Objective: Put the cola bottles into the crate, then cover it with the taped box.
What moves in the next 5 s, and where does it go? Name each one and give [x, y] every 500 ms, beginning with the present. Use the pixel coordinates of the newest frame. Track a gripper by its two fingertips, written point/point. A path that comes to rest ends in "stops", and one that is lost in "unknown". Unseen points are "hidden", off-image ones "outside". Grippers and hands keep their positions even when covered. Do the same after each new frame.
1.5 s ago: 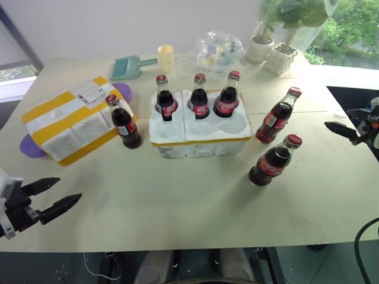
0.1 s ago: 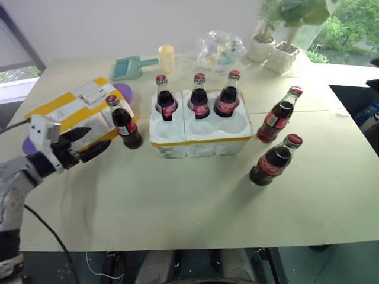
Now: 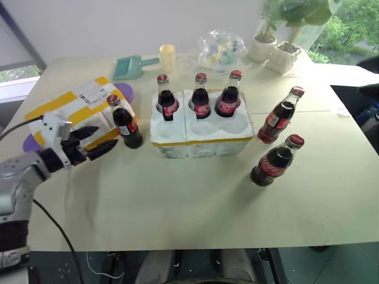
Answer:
glass cola bottle: [125, 124] [123, 118] [120, 111] [121, 98] [148, 97] [169, 111] [172, 118] stops
glass cola bottle: [276, 162] [276, 162] [276, 162] [276, 162] [276, 162] [276, 162] [276, 162] [276, 162] [276, 162] [276, 162] [285, 137]
left gripper: [99, 127]/[118, 140] [109, 118]/[125, 131] [119, 109]/[133, 122] [126, 95]/[142, 111] [153, 93]/[164, 111] [175, 108]/[183, 128] [177, 108]/[181, 127] [135, 90]/[133, 120] [152, 124]/[150, 155] [157, 127]/[155, 159] [157, 126]/[156, 158]
right gripper: [356, 64]/[358, 89] [344, 67]/[346, 93] [332, 70]/[333, 97] [321, 73]/[322, 101] [325, 77]/[323, 103] [326, 79]/[321, 104] [319, 81]/[312, 104] [362, 108]/[350, 121] [322, 164]/[304, 177] [289, 158]/[269, 171] [282, 130]/[262, 140]

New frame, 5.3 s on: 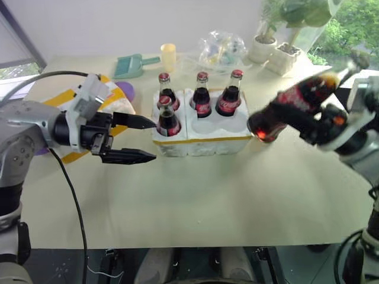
glass cola bottle: [299, 101] [238, 107] [208, 112] [204, 116] stops
glass cola bottle: [279, 118] [279, 118] [279, 118] [279, 118] [279, 118] [282, 116] [296, 86] [263, 84] [239, 103] [233, 114] [234, 115]
left gripper: [157, 125]/[156, 157] [154, 120]/[157, 151] [154, 116]/[157, 147] [154, 114]/[157, 145] [157, 113]/[160, 145] [158, 113]/[161, 144] [155, 111]/[159, 142] [152, 111]/[157, 142] [149, 111]/[155, 141] [136, 112]/[145, 142] [65, 135]/[83, 159]
right gripper: [287, 95]/[269, 104] [230, 105]/[216, 116] [208, 105]/[193, 120] [256, 113]/[234, 124] [293, 119]/[268, 124] [285, 112]/[265, 117] [291, 79]/[273, 83] [253, 83]/[237, 90] [230, 96]/[213, 110] [249, 84]/[238, 104] [276, 75]/[273, 98]

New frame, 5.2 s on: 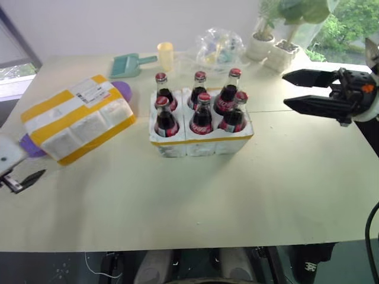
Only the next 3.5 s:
white foam box with yellow tape: [79, 120] [79, 120] [79, 120] [73, 113] [101, 9] [200, 70] [203, 97] [202, 98]
left gripper: [23, 150]/[46, 170] [25, 141]/[45, 160] [36, 143]/[47, 153] [33, 136]/[44, 144] [36, 18]/[49, 27] [127, 60]/[133, 69] [142, 75]/[145, 109] [87, 81]/[108, 115]
right gripper: [282, 77]/[283, 101] [276, 76]/[277, 100] [281, 74]/[282, 101] [283, 81]/[282, 106] [290, 86]/[285, 109] [295, 88]/[288, 109] [294, 87]/[287, 108] [294, 98]/[287, 119]

